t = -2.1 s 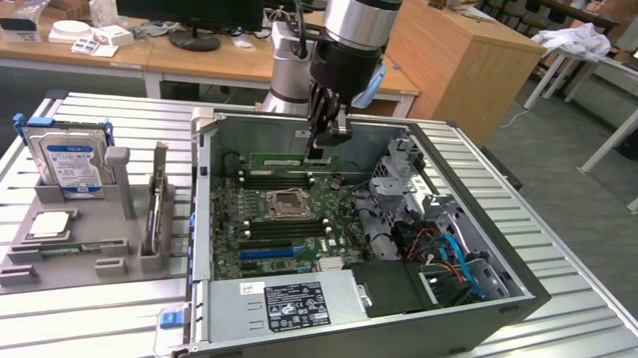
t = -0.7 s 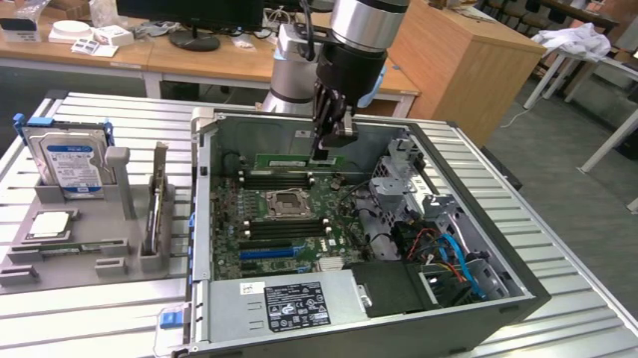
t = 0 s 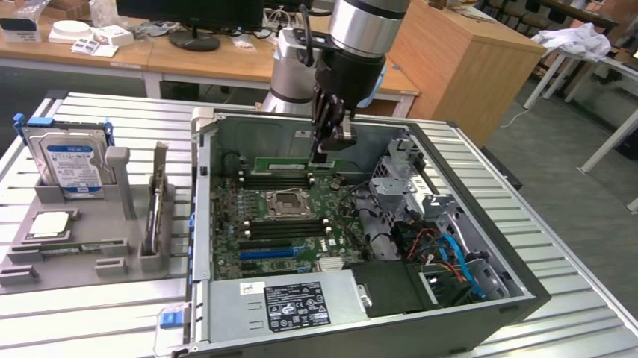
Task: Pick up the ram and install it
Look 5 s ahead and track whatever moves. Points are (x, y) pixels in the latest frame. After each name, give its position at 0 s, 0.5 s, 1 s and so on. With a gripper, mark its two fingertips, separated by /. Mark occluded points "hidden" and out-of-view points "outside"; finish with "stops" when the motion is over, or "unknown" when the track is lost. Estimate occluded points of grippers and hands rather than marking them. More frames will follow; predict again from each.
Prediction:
green RAM stick: (298, 165) (297, 170) (296, 171) (297, 172) (298, 173) (299, 174) (300, 176) (301, 177) stops
black robot gripper: (319, 163)/(319, 160) (317, 168)/(317, 165) (316, 170)/(316, 167) (317, 170)/(317, 167) (318, 171)/(318, 168) (319, 172)/(319, 169) (320, 174)/(320, 171) (321, 175)/(321, 172) (320, 177)/(320, 174) stops

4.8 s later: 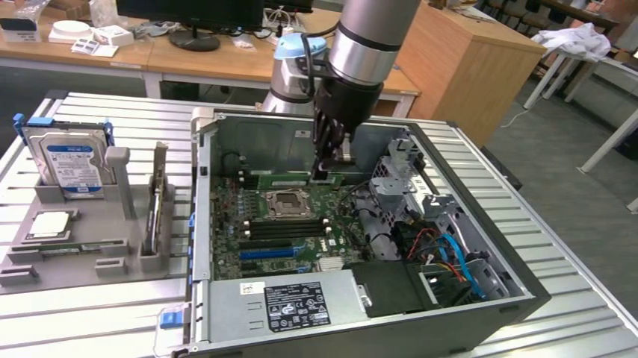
green RAM stick: (300, 181) (300, 182) (299, 185) (298, 188) (298, 190) (297, 191) stops
black robot gripper: (319, 180)/(319, 177) (320, 181)/(320, 178) (319, 184)/(319, 181) (318, 187)/(318, 184) (317, 189)/(317, 186) (317, 190)/(317, 187) stops

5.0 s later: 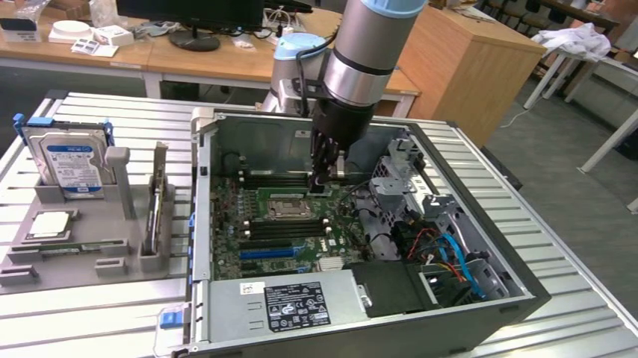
green RAM stick: (296, 195) (296, 196) (296, 198) (295, 200) (295, 202) (294, 204) (293, 206) stops
black robot gripper: (316, 194)/(316, 191) (316, 195)/(316, 192) (315, 196)/(315, 193) (314, 199)/(314, 196) (314, 201)/(314, 198) (313, 203)/(313, 200) (312, 205)/(312, 202) stops

